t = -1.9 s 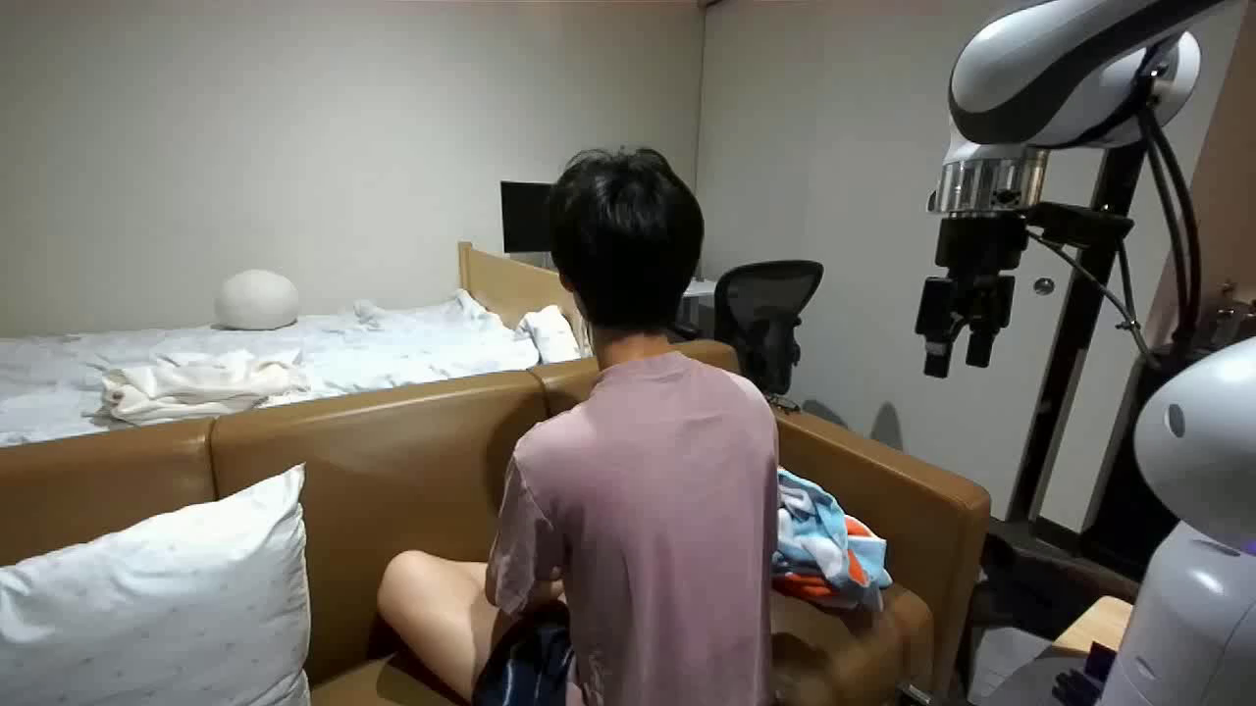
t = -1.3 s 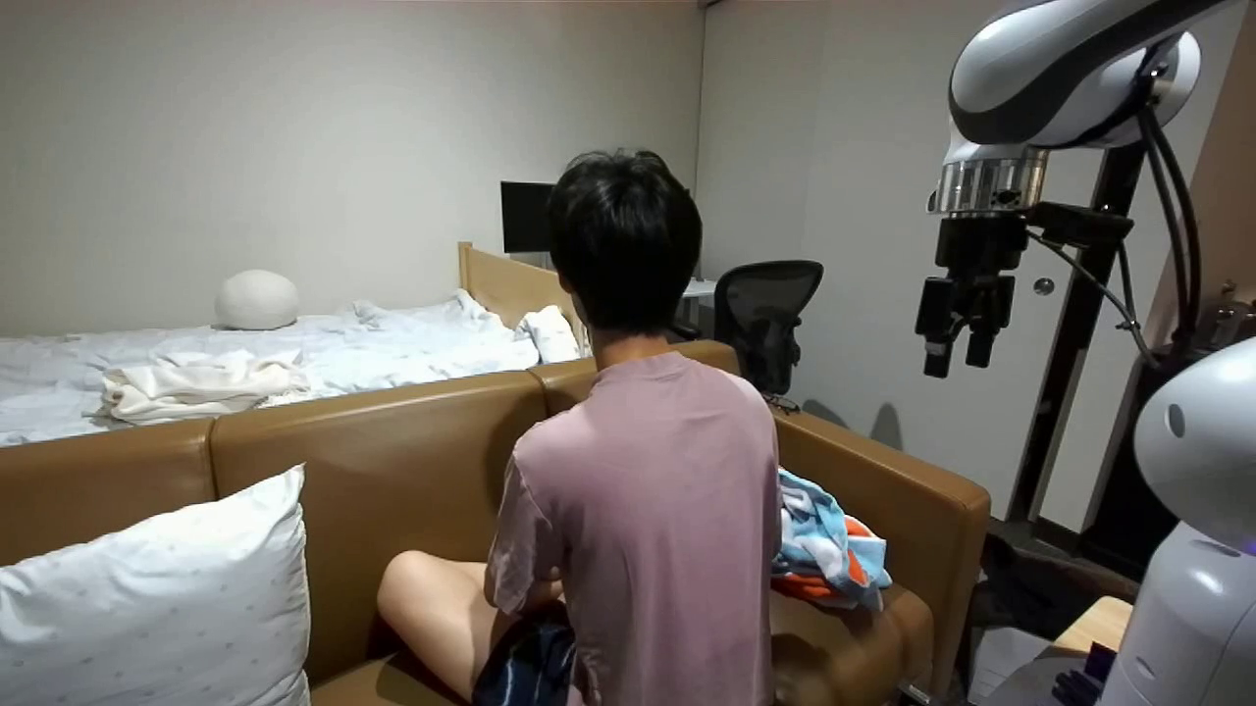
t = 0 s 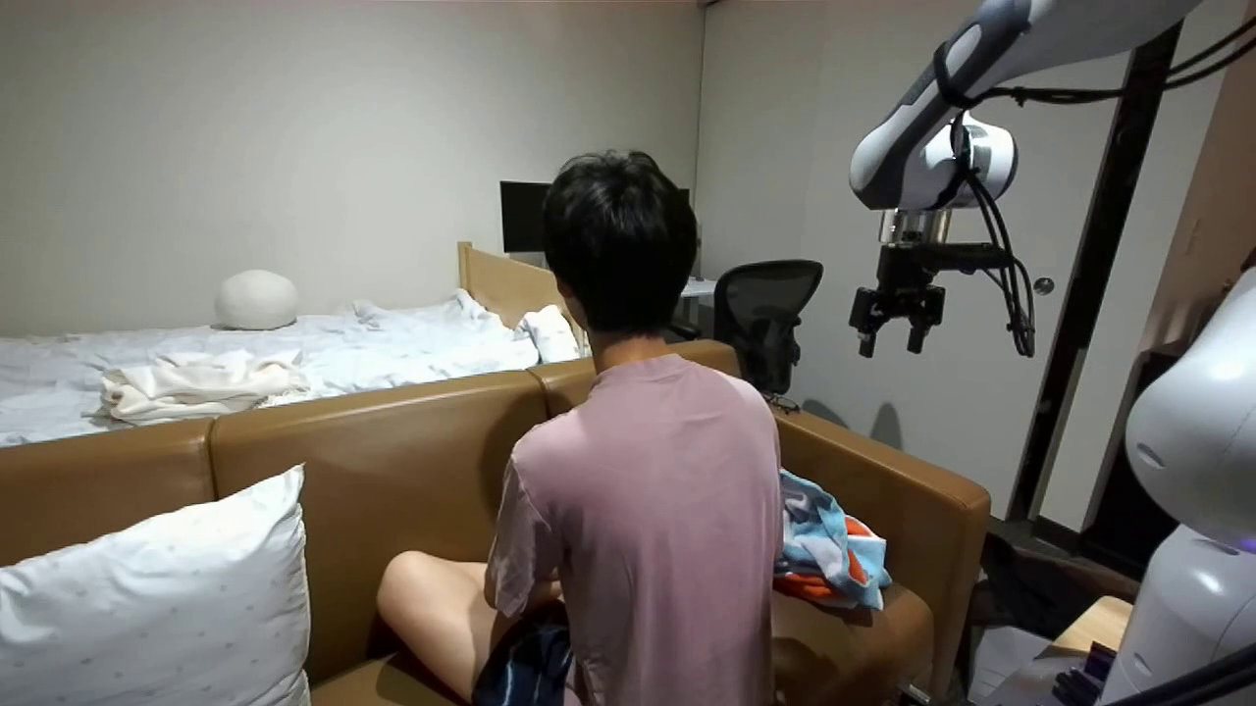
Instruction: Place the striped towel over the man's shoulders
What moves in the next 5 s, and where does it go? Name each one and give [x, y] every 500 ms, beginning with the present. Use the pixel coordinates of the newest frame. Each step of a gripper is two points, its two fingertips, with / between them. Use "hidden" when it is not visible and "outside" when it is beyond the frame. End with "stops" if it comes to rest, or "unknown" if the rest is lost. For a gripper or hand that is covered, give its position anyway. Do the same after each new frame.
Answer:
gripper: [914, 352]/[869, 357] [906, 346]/[862, 350] [878, 360]/[836, 367] [866, 399]/[826, 408] [868, 396]/[828, 403] [847, 402]/[809, 411] [841, 451]/[803, 461] [848, 458]/[811, 468] [847, 458]/[809, 467] [833, 461]/[797, 471] [833, 484]/[797, 495]

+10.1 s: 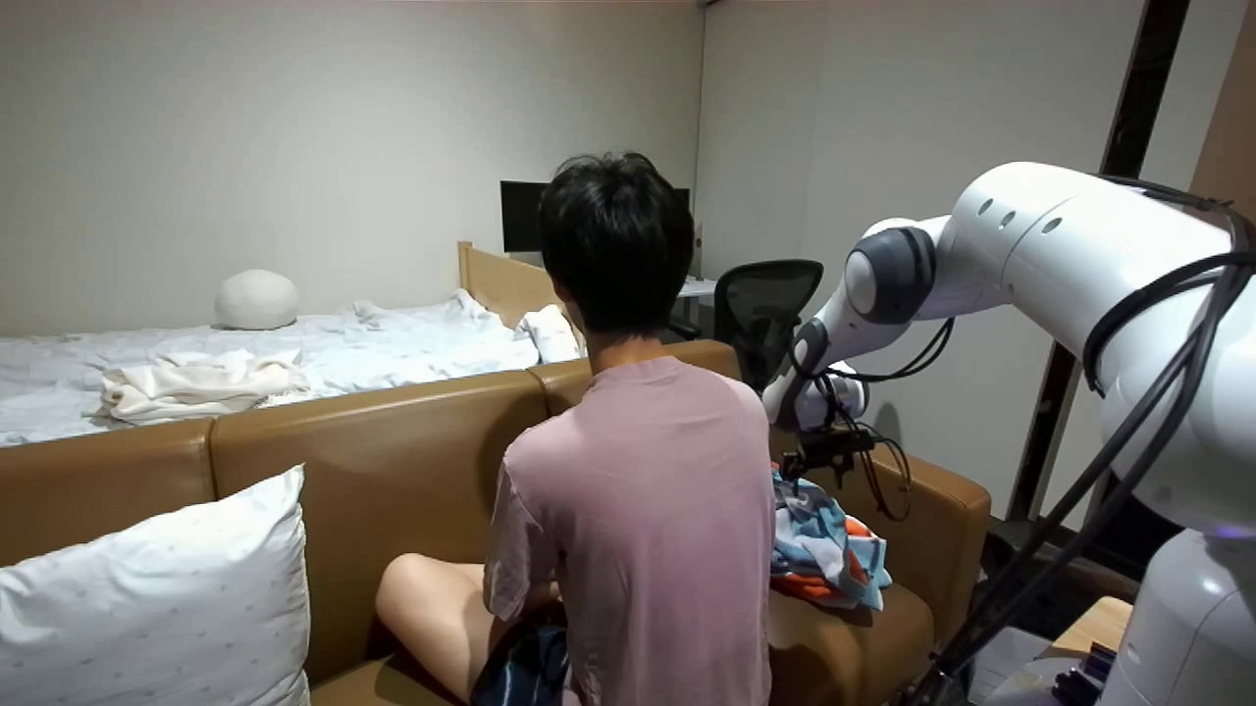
gripper: [838, 487]/[798, 493] [836, 490]/[797, 498] [834, 491]/[794, 499] [835, 493]/[796, 502] [830, 500]/[803, 506] [820, 504]/[812, 506] [809, 511]/[807, 511] [786, 500]/[784, 500] [791, 479]/[789, 479] [802, 462]/[800, 462] [802, 465]/[799, 465]

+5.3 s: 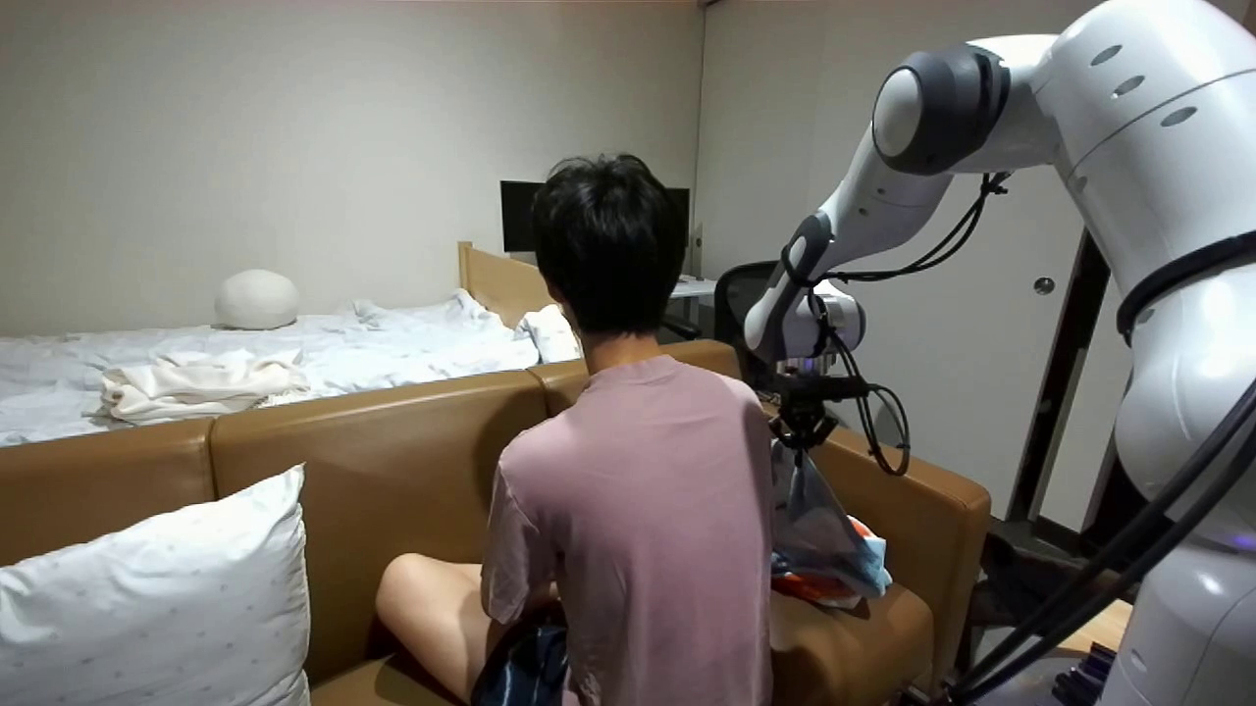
orange, white and blue striped towel: [807, 533] [807, 531] [806, 523] [802, 499] [798, 484] [795, 479] [794, 477] [790, 462] [785, 440] stops
gripper: [803, 466]/[801, 466] [804, 466]/[801, 466] [807, 444]/[804, 444] [805, 381]/[803, 381] [804, 332]/[801, 331] [799, 327]/[797, 327] [799, 329]/[796, 329] [790, 298]/[788, 298] [795, 246]/[791, 246] [816, 182]/[813, 182] [813, 234]/[810, 234]

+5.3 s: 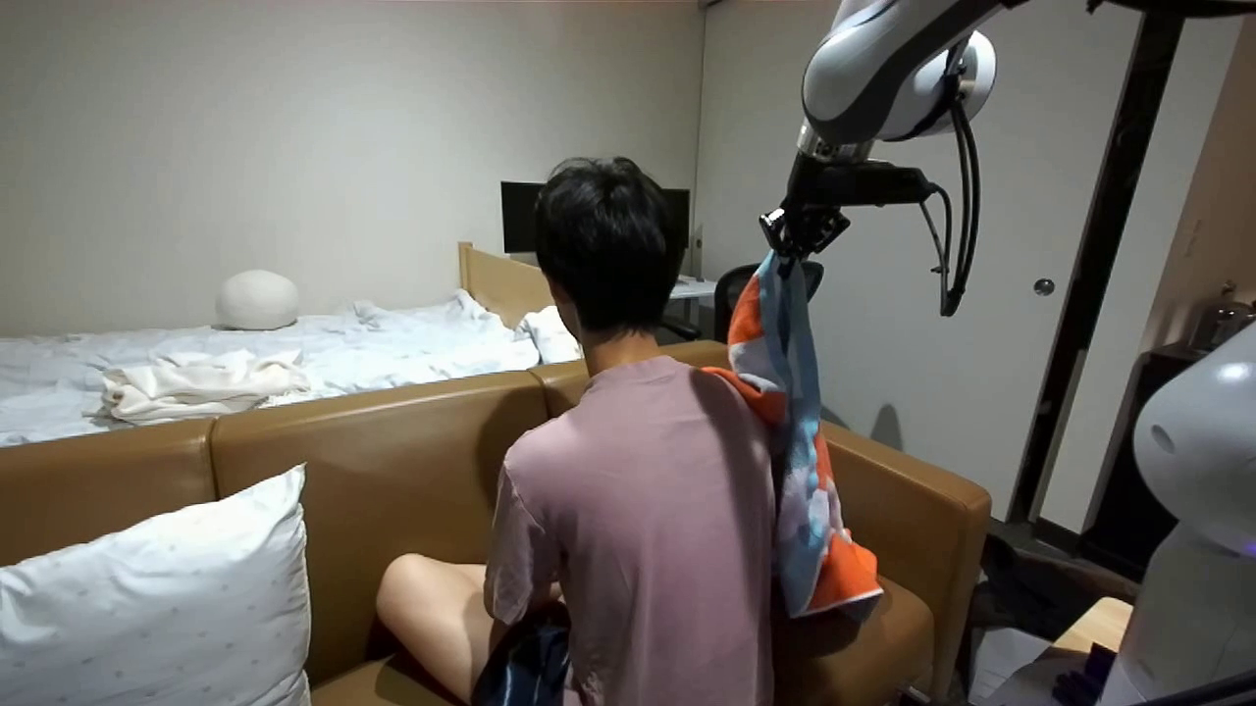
orange, white and blue striped towel: [787, 451] [788, 450] [789, 449] [788, 442] [784, 421] [772, 428] [754, 461] [750, 470] [733, 453] [707, 427] [681, 413]
gripper: [788, 276]/[785, 276] [792, 275]/[789, 275] [792, 275]/[789, 275] [787, 266]/[784, 266] [784, 211]/[781, 211] [758, 163]/[755, 163] [651, 239]/[648, 240] [645, 251]/[642, 252] [641, 246]/[637, 247] [633, 164]/[629, 166] [547, 57]/[542, 59]

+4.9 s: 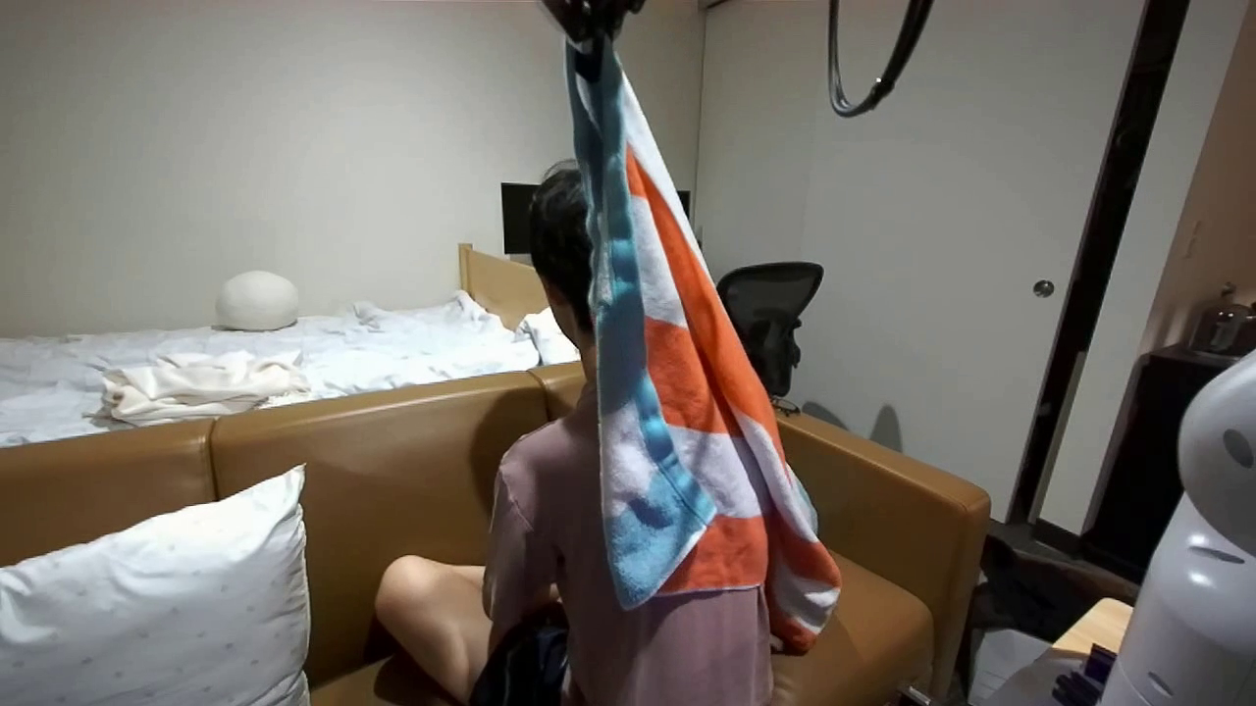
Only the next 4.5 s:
orange, white and blue striped towel: [689, 408] [661, 428] [634, 448] [608, 467] [610, 470] [612, 472] [614, 474] [613, 475] [619, 477] [624, 479]
gripper: [593, 68]/[588, 70] [449, 139]/[445, 142] [420, 231]/[416, 233] [407, 243]/[403, 245] [407, 252]/[403, 254] [416, 257]/[412, 260] [425, 249]/[421, 252] [415, 250]/[411, 252] [446, 251]/[441, 253] [459, 264]/[455, 266]

